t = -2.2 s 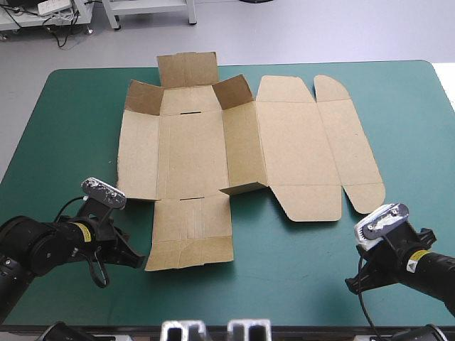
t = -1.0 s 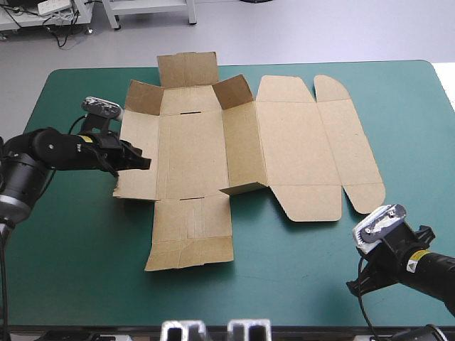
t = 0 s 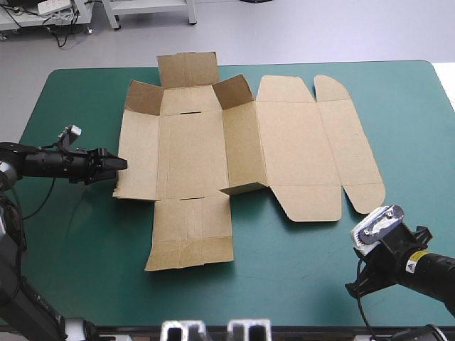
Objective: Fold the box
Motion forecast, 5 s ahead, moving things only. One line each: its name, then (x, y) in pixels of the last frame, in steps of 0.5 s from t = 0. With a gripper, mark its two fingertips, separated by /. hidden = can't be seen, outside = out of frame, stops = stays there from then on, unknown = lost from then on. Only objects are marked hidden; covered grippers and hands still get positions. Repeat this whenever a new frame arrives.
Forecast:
brown cardboard box: (240, 155) (251, 164) (262, 174) (266, 184) (248, 195) (237, 205) (228, 219) (220, 223) (214, 221) stops
left gripper: (127, 163)/(119, 174) (144, 147)/(140, 155) (162, 132)/(162, 136) (179, 116)/(182, 118) (198, 102)/(200, 105) (201, 106)/(202, 110) (201, 127)/(201, 132) (204, 131)/(203, 136) stops
right gripper: (370, 255)/(373, 253) (370, 246)/(373, 243) (371, 236)/(374, 234) (371, 209)/(374, 207) (370, 126)/(373, 124) (349, 74)/(352, 72) (333, 75)/(336, 73) (323, 104)/(326, 102) (310, 142)/(312, 140) (297, 167)/(298, 165) (292, 174)/(293, 171)

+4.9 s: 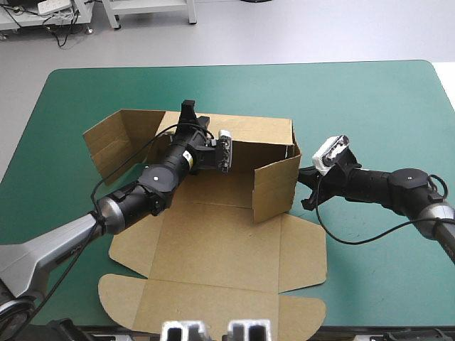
brown cardboard box: (212, 222) (212, 224) (214, 226) (217, 227) (220, 226) (223, 225) (236, 226) (242, 220) (258, 219) (276, 219) (284, 220)
left gripper: (205, 129)/(204, 134) (208, 131)/(208, 136) (211, 131)/(210, 136) (214, 132)/(213, 137) (215, 129)/(216, 146) (215, 126)/(219, 155) (219, 118)/(225, 159) (220, 129)/(226, 173) (185, 133)/(190, 160) (144, 134)/(148, 143) (117, 138)/(120, 140)
right gripper: (294, 175)/(294, 173) (287, 171)/(289, 168) (279, 178)/(296, 171) (271, 186)/(303, 175) (276, 178)/(303, 168) (281, 170)/(302, 162) (285, 162)/(300, 156) (286, 150)/(301, 145) (306, 150)/(319, 145) (329, 151)/(339, 147) (328, 150)/(338, 146)

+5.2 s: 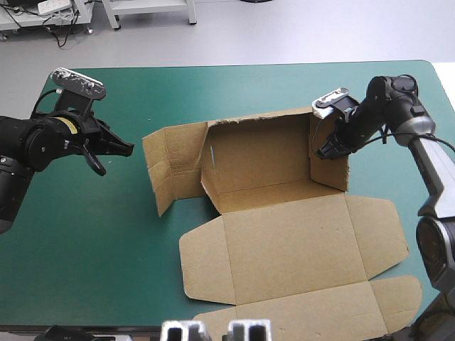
brown cardboard box: (286, 220) (291, 205) (291, 204) (287, 195) (282, 185) (287, 180) (302, 181) (302, 155) (302, 141) (301, 141) (298, 145)
left gripper: (110, 139)/(113, 141) (114, 137)/(117, 139) (113, 136)/(116, 138) (115, 135)/(118, 137) (117, 135)/(120, 137) (117, 138)/(120, 140) (116, 145)/(119, 147) (114, 150)/(116, 152) (143, 140)/(144, 143) (166, 133)/(167, 137) (179, 131)/(180, 135)
right gripper: (324, 148)/(334, 145) (316, 115)/(326, 111) (316, 114)/(327, 109) (316, 116)/(326, 111) (315, 119)/(326, 114) (336, 112)/(346, 107) (355, 113)/(365, 108) (367, 87)/(377, 83) (370, 73)/(381, 69) (363, 72)/(374, 68) (351, 77)/(362, 73)

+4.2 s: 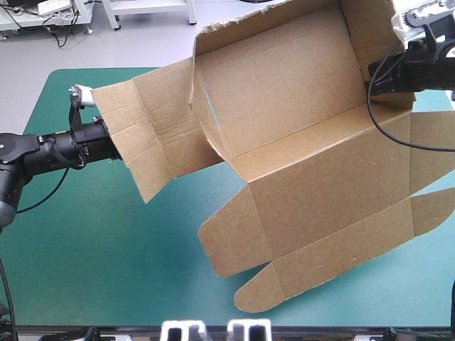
brown cardboard box: (302, 139) (300, 142) (297, 146) (290, 150) (268, 153) (251, 156) (247, 162) (250, 174) (253, 185) (261, 195) (257, 206)
left gripper: (158, 135)/(159, 138) (171, 132)/(172, 136) (185, 130)/(185, 134) (192, 125)/(193, 130) (181, 114)/(181, 119) (175, 115)/(165, 123) (178, 126)/(157, 134) (184, 130)/(165, 134) (191, 135)/(174, 134) (200, 144)/(187, 142) (195, 157)/(183, 153)
right gripper: (370, 70)/(382, 65) (358, 74)/(370, 70) (346, 79)/(358, 75) (331, 84)/(342, 79) (306, 89)/(317, 85) (283, 93)/(294, 88) (275, 99)/(286, 95) (281, 112)/(292, 109) (288, 125)/(299, 122) (300, 135)/(310, 132) (296, 154)/(309, 150)

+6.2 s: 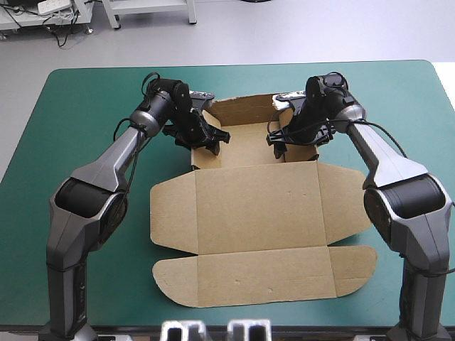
brown cardboard box: (261, 206) (261, 206) (261, 205) (261, 205) (276, 200) (311, 189) (345, 183) (379, 177) (398, 174) stops
left gripper: (216, 154)/(191, 151) (175, 156)/(153, 152) (134, 157)/(115, 154) (97, 199)/(70, 194) (88, 213)/(61, 208) (85, 212)/(59, 207) (83, 211)/(57, 206) (81, 211)/(55, 206) (80, 210)/(54, 205) (81, 211)/(54, 206) (86, 213)/(59, 208)
right gripper: (277, 157)/(314, 150) (282, 150)/(316, 144) (288, 143)/(318, 137) (287, 148)/(316, 141) (302, 137)/(320, 133) (339, 124)/(351, 120) (382, 128)/(391, 127) (426, 132)/(431, 133) (444, 123)/(453, 124) (427, 95)/(450, 94) (361, 98)/(387, 93)

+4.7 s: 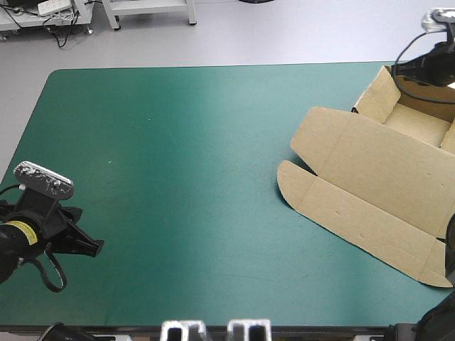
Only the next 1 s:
left gripper: (81, 211)/(55, 206) (89, 215)/(63, 210) (103, 234)/(77, 227)
right gripper: (420, 84)/(449, 82) (327, 110)/(350, 103) (329, 189)/(350, 178)

